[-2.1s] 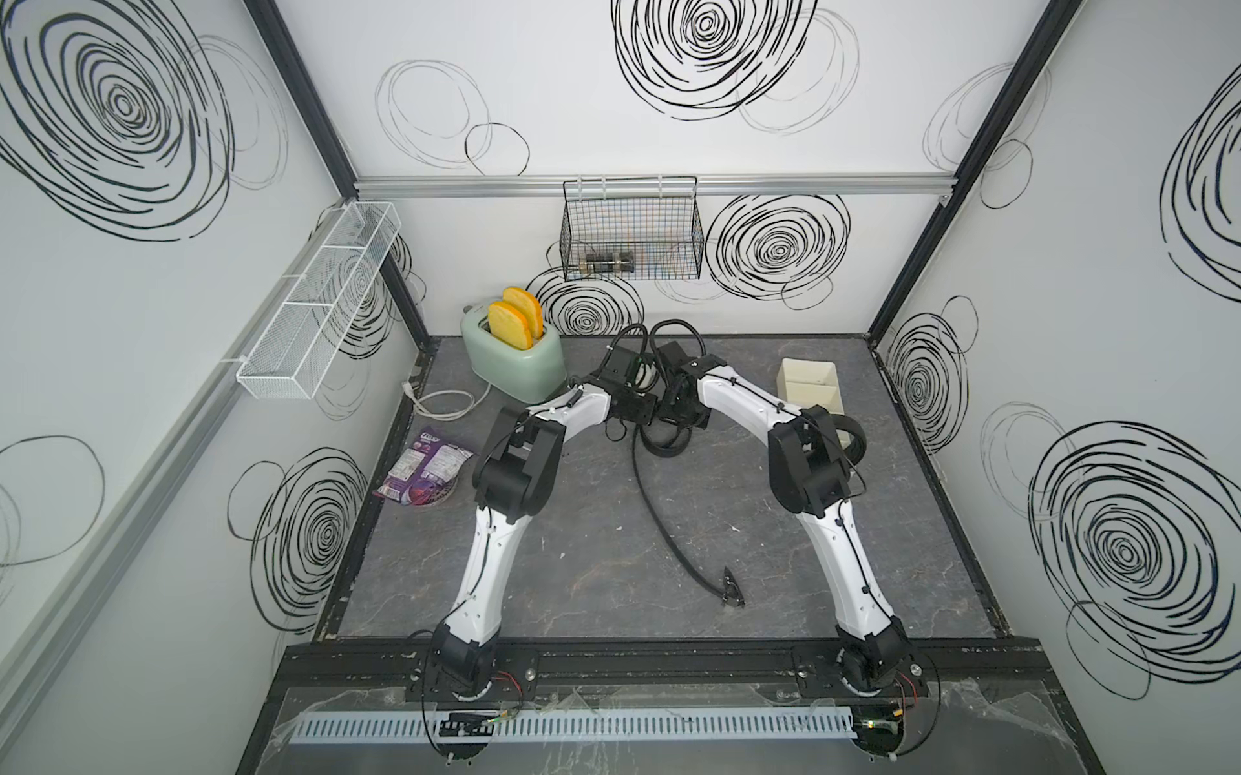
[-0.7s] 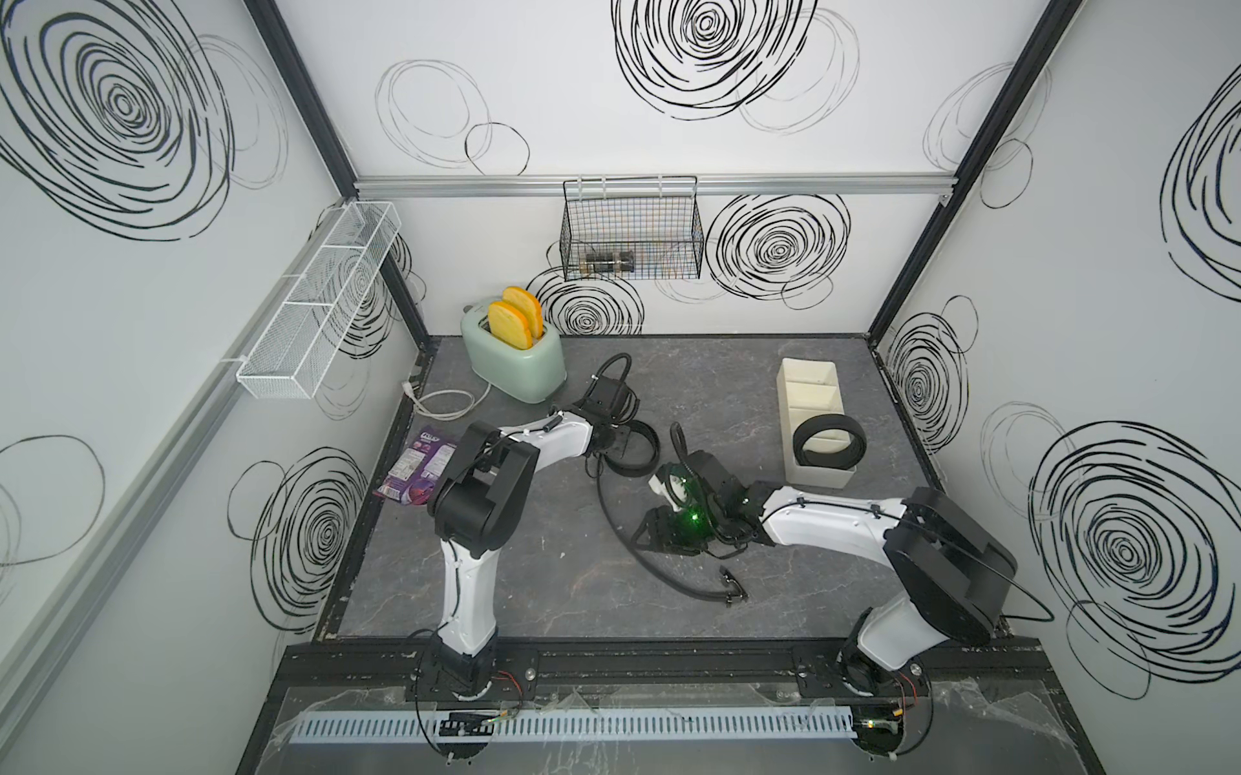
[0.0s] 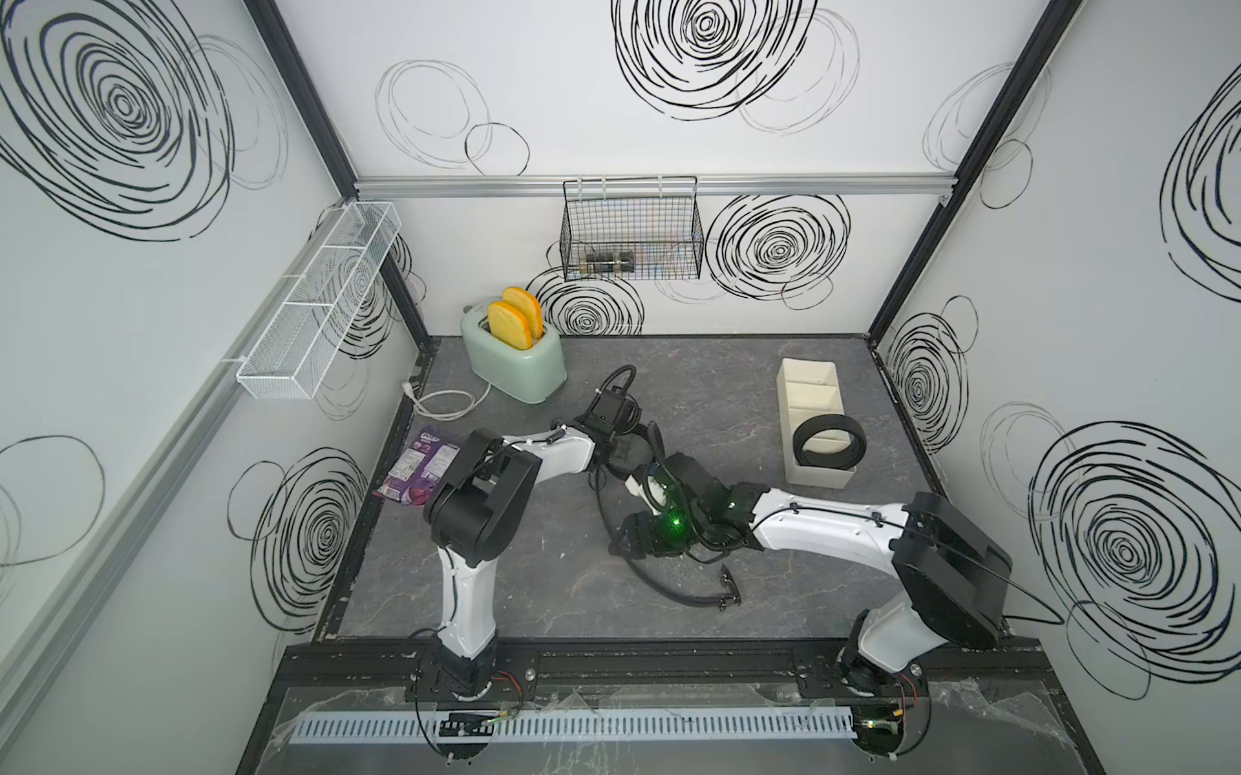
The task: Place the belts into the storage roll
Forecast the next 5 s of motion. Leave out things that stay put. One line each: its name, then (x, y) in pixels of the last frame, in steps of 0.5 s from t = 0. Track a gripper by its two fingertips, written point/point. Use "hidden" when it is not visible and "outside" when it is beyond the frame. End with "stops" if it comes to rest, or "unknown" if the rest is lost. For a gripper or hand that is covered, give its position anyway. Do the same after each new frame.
black belt with metal buckle: (650, 512) (654, 510) (648, 465) (642, 453) (646, 452) (644, 453) (646, 456) (652, 464) (659, 479) (668, 491) (671, 494)
left gripper: (599, 461)/(611, 457) (599, 461)/(611, 457) (598, 463)/(609, 459) (597, 463)/(609, 459) (599, 465)/(611, 462) (601, 469)/(613, 467) (605, 475)/(617, 473) (612, 483)/(623, 483) (623, 494)/(634, 494) (633, 497)/(646, 495) (612, 482)/(618, 462)
right gripper: (609, 550)/(624, 558) (632, 573)/(648, 575) (657, 469)/(667, 477) (664, 433)/(674, 446) (675, 465)/(687, 475) (681, 443)/(695, 455) (684, 437)/(700, 447) (682, 452)/(694, 464) (681, 465)/(694, 476) (686, 475)/(699, 484) (691, 485)/(703, 488)

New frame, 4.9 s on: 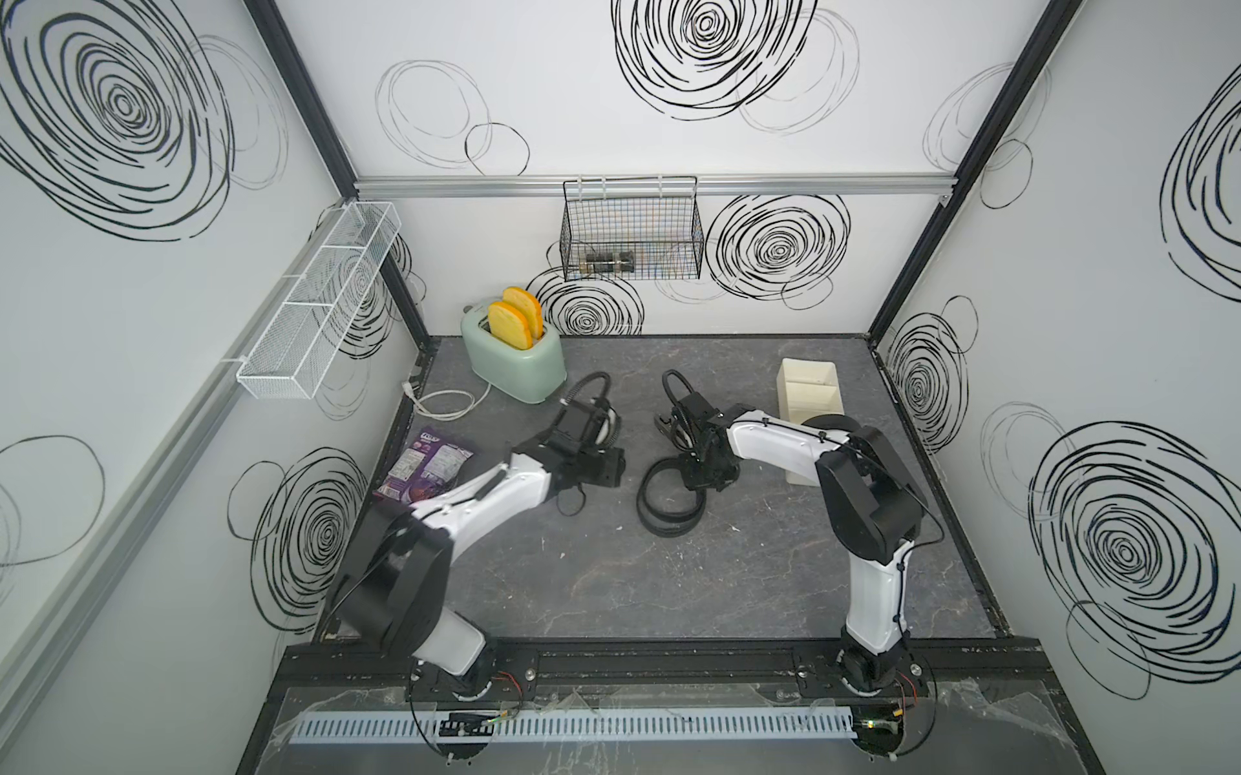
black belt with metal buckle: (671, 490) (670, 506) (676, 515) (688, 517) (690, 520) (680, 526) stops
left gripper: (615, 482)/(620, 461) (606, 482)/(611, 465) (618, 485)/(621, 469) (652, 487)/(653, 470) (650, 488)/(653, 471) (621, 490)/(625, 473) (617, 489)/(623, 473) (629, 498)/(640, 482) (631, 499)/(644, 482) (618, 488)/(631, 473) (617, 482)/(630, 467)
right gripper: (692, 482)/(704, 486) (689, 493)/(700, 494) (693, 502)/(704, 499) (705, 510)/(717, 506) (710, 515)/(721, 512) (701, 518)/(712, 514) stops

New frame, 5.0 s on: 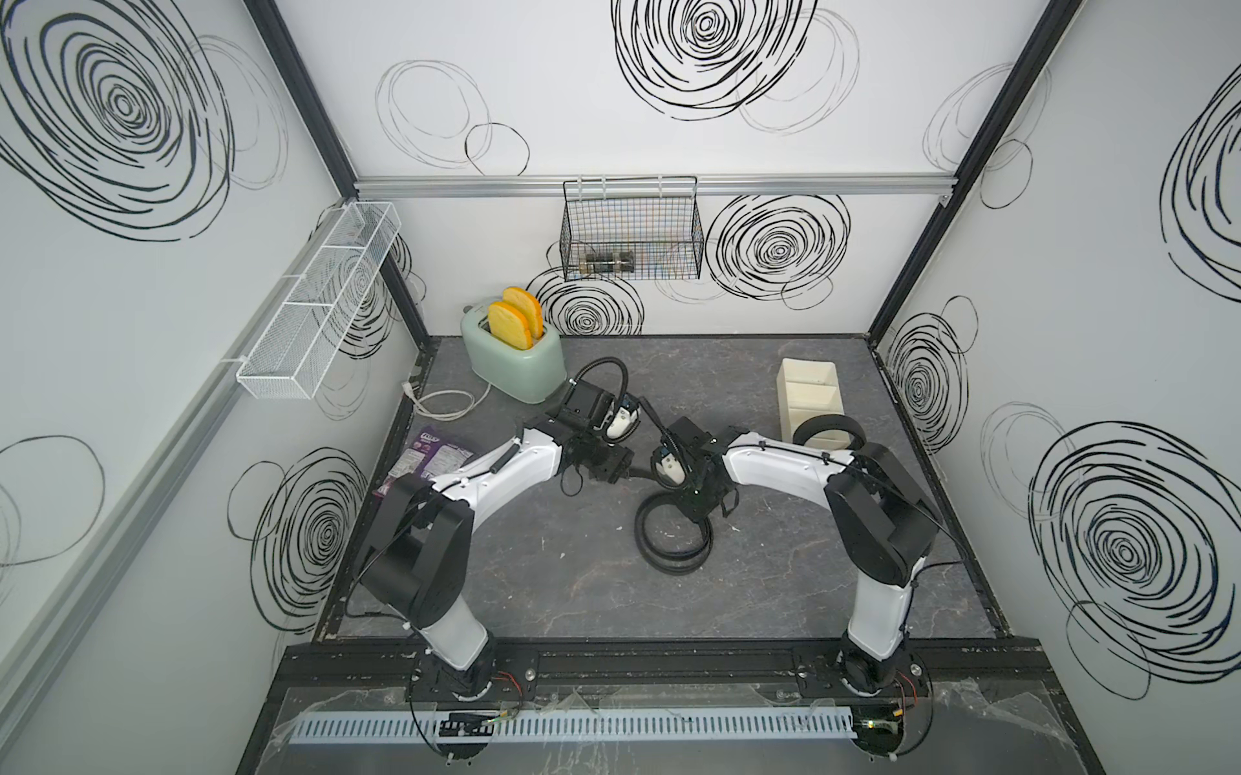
black belt with metal buckle: (671, 527) (671, 527) (671, 527) (664, 520) (663, 503) (665, 491) (670, 487) (677, 475) (691, 473) (680, 482) (669, 482)
left gripper: (617, 482)/(630, 467) (627, 489)/(642, 474) (627, 493)/(638, 481) (618, 496)/(627, 487) (608, 499)/(615, 489) (599, 498)/(604, 489) (594, 493)/(600, 484) (584, 487)/(590, 478) (614, 513)/(622, 505) (674, 551)/(685, 538) (662, 534)/(667, 516)
right gripper: (694, 513)/(706, 510) (694, 515)/(706, 511) (697, 517)/(708, 513) (691, 507)/(703, 503) (693, 492)/(705, 489) (703, 485)/(715, 483) (712, 481)/(723, 479) (729, 473)/(741, 471) (736, 462)/(748, 460) (697, 463)/(709, 461) (676, 465)/(688, 463)

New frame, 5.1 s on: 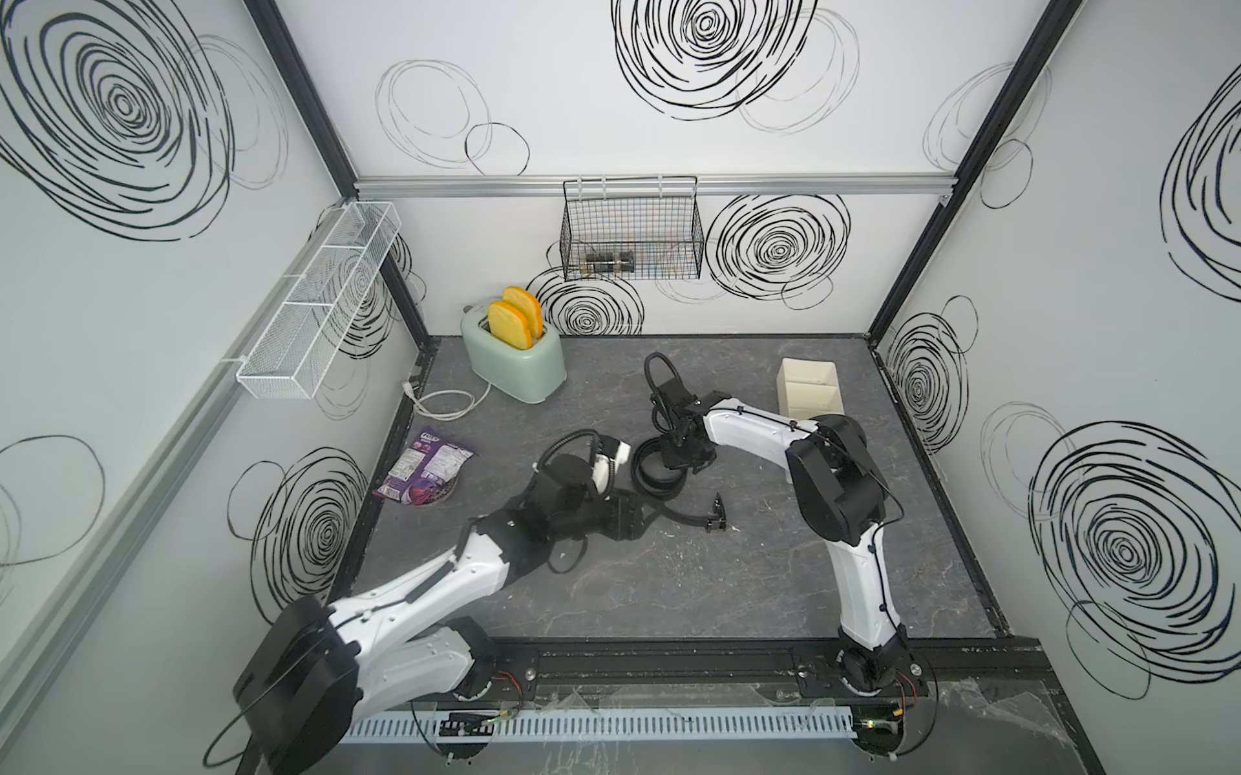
black belt with metal buckle: (667, 480) (667, 480) (667, 480) (667, 480) (667, 483) (667, 484) (665, 483) (654, 485) (640, 486) stops
left gripper: (652, 525)/(655, 506) (631, 474)/(633, 458) (638, 472)/(642, 456) (636, 477)/(648, 467) (636, 472)/(648, 467) (636, 471)/(648, 467) (634, 473)/(645, 469) (622, 479)/(634, 475) (610, 480)/(621, 476) stops
right gripper: (675, 465)/(686, 463) (675, 465)/(686, 463) (675, 465)/(686, 463) (675, 467)/(688, 465) (684, 449)/(695, 458) (692, 460)/(711, 484) (687, 467)/(704, 513) (675, 474)/(688, 525) (664, 491)/(679, 533) (653, 505)/(668, 540) (652, 519)/(661, 540)

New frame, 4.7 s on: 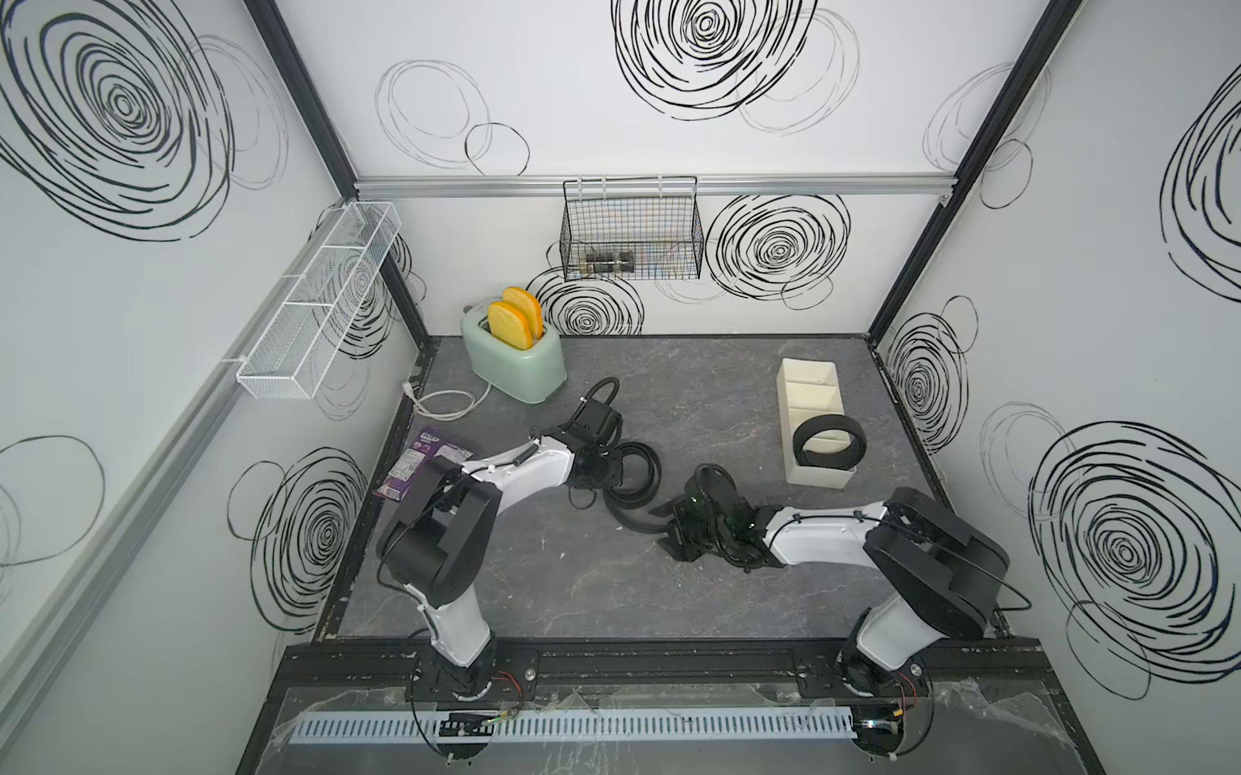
black belt with metal buckle: (636, 484) (630, 490) (635, 494) (639, 492) (644, 490) (650, 491) (654, 490) (655, 484) (657, 483) (664, 494) (672, 511)
left gripper: (605, 479)/(617, 475) (599, 484)/(611, 480) (606, 491)/(617, 487) (609, 485)/(621, 481) (612, 480)/(624, 477) (617, 480)/(628, 477) (618, 480)/(630, 477) (619, 483)/(631, 480) (623, 493)/(635, 492) (632, 505)/(644, 505) (640, 518)/(652, 518)
right gripper: (650, 510)/(663, 542) (654, 525)/(659, 539) (664, 523)/(669, 532) (669, 522)/(674, 532) (685, 526)/(691, 535) (699, 533)/(704, 541) (712, 535)/(718, 543) (710, 496)/(717, 503) (684, 447)/(693, 454) (696, 454)/(707, 464) (712, 483)/(723, 496)

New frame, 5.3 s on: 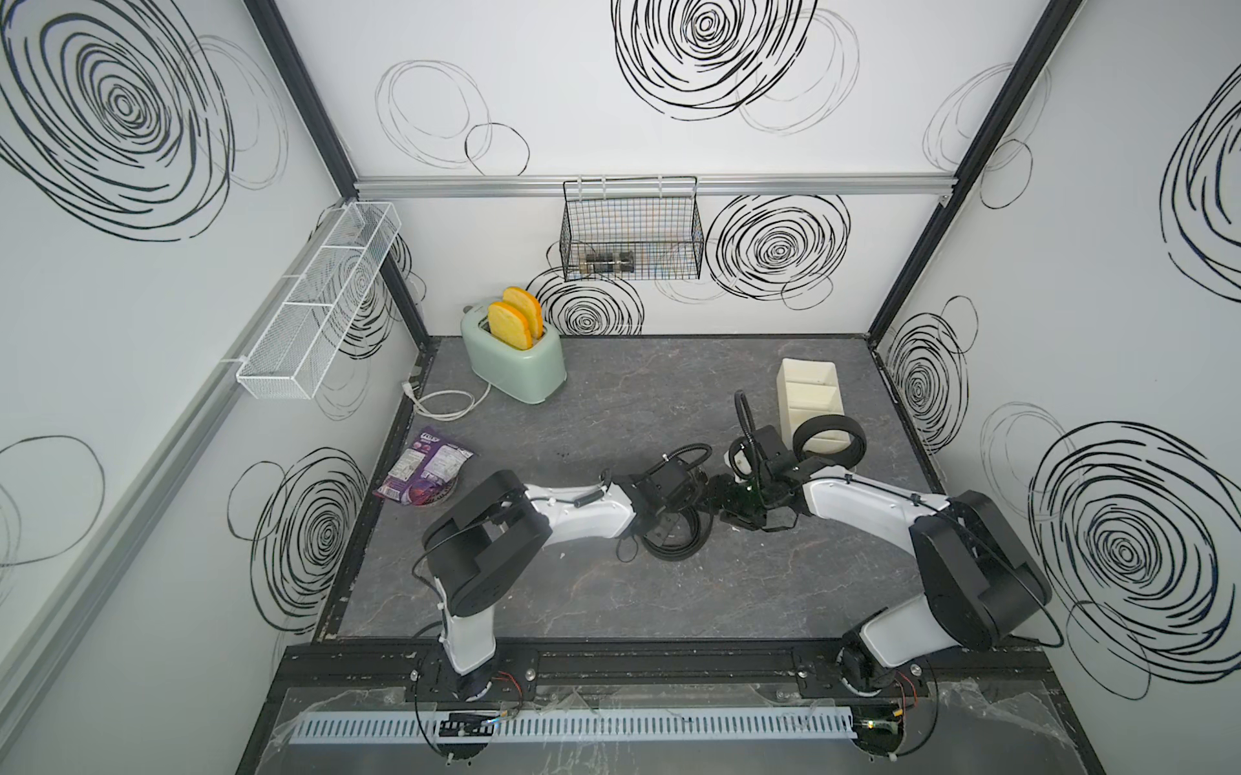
black belt with metal buckle: (677, 521) (677, 533) (684, 534) (699, 510) (715, 450) (740, 425) (718, 449) (692, 475) (691, 484) (708, 469) (713, 467)
left gripper: (644, 527)/(655, 527) (647, 534)/(658, 534) (650, 541)/(664, 536) (640, 522)/(651, 510) (593, 460)/(595, 453) (622, 430)/(623, 424) (654, 424)/(655, 417) (657, 432)/(658, 425) (671, 443)/(675, 432) (673, 461)/(679, 449) (688, 465)/(694, 455)
right gripper: (700, 496)/(712, 512) (691, 512)/(704, 525) (695, 521)/(707, 526) (708, 508)/(719, 506) (712, 435)/(724, 432) (732, 407)/(743, 405) (706, 438)/(718, 433) (680, 465)/(690, 460) (675, 475)/(685, 468) (693, 461)/(703, 453) (701, 459)/(711, 451)

